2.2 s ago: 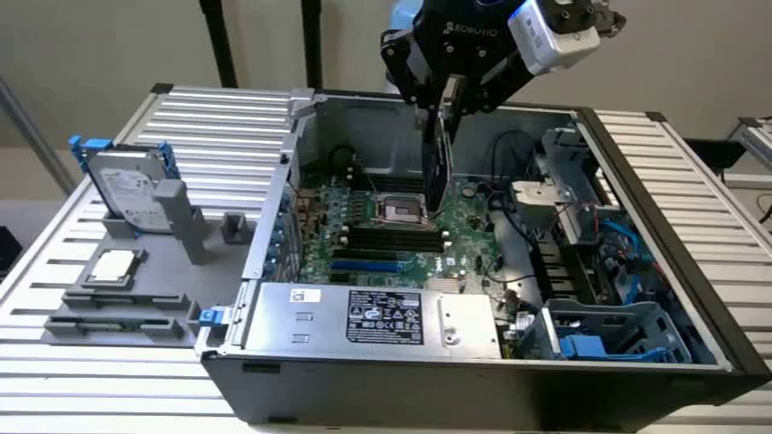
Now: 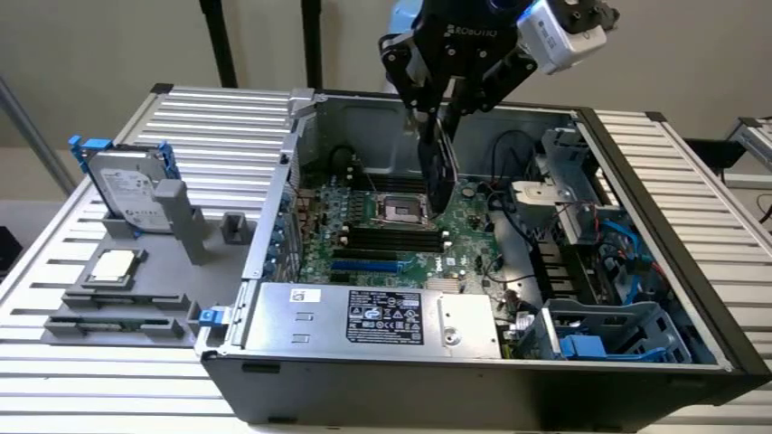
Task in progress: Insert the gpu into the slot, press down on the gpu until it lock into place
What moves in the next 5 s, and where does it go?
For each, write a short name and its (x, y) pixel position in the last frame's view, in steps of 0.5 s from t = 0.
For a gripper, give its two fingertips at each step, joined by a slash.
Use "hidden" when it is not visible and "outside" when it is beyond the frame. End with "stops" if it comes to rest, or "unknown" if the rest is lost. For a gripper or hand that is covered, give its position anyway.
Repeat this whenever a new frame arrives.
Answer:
graphics card with black cooler: (435, 156) (435, 157) (435, 158) (434, 160) (431, 161) (429, 162) (426, 163) (424, 164) (422, 166) stops
gripper: (441, 136)/(425, 136) (440, 137)/(424, 138) (438, 139)/(424, 141) (437, 141)/(423, 143) (436, 143)/(422, 146) (435, 145)/(422, 149) (433, 148)/(422, 153) (432, 151)/(422, 157) (431, 154)/(422, 160) (430, 157)/(422, 164) (429, 160)/(422, 168)

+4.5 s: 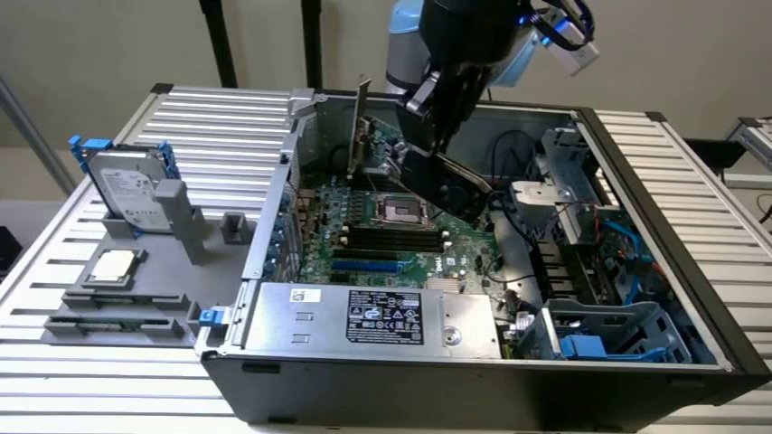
graphics card with black cooler: (420, 169) (418, 171) (417, 174) (416, 177) (414, 180) (413, 184) (411, 188) (409, 192) (401, 195) (392, 199) (384, 203)
gripper: (430, 157)/(422, 164) (429, 160)/(422, 168) (428, 163)/(422, 172) (427, 167)/(423, 176) (426, 169)/(423, 178) (424, 168)/(422, 178) (421, 171)/(420, 182) (418, 178)/(417, 188) (414, 183)/(414, 193) (406, 186)/(406, 197) (394, 189)/(393, 200)

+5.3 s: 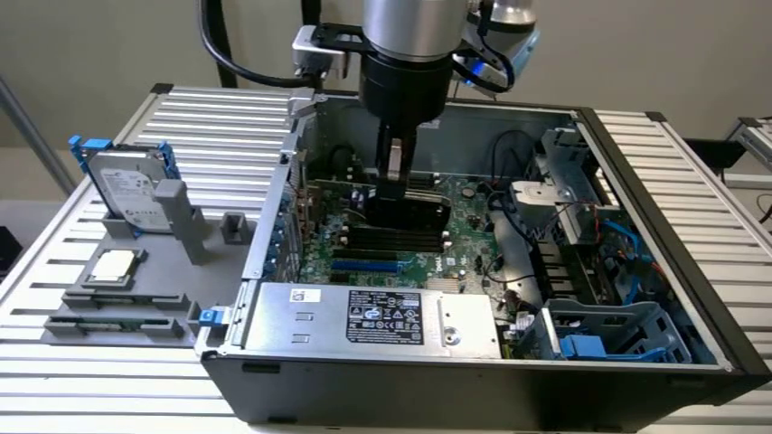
graphics card with black cooler: (379, 205) (377, 210) (375, 216) (374, 223) (373, 228) (372, 233) (369, 237) (368, 240) stops
gripper: (388, 192)/(388, 203) (386, 198)/(385, 208) (384, 203)/(384, 214) (383, 209)/(383, 219) (383, 214)/(382, 225) (382, 220)/(381, 230) (380, 224)/(380, 235) stops

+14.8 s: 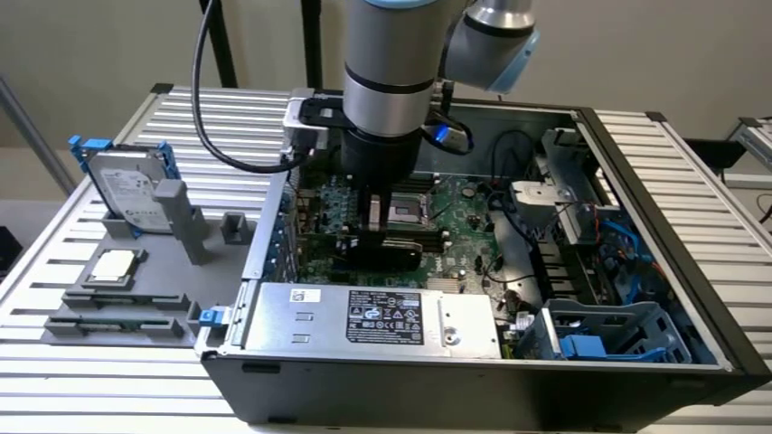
gripper: (370, 227)/(370, 242) (370, 220)/(370, 230) (368, 222)/(368, 223) (363, 221)/(363, 221) (361, 224)/(361, 224) (361, 228)/(361, 228) (361, 231)/(361, 231) (361, 233)/(361, 233) (361, 233)/(361, 233) (361, 225)/(361, 226) (361, 214)/(361, 214)

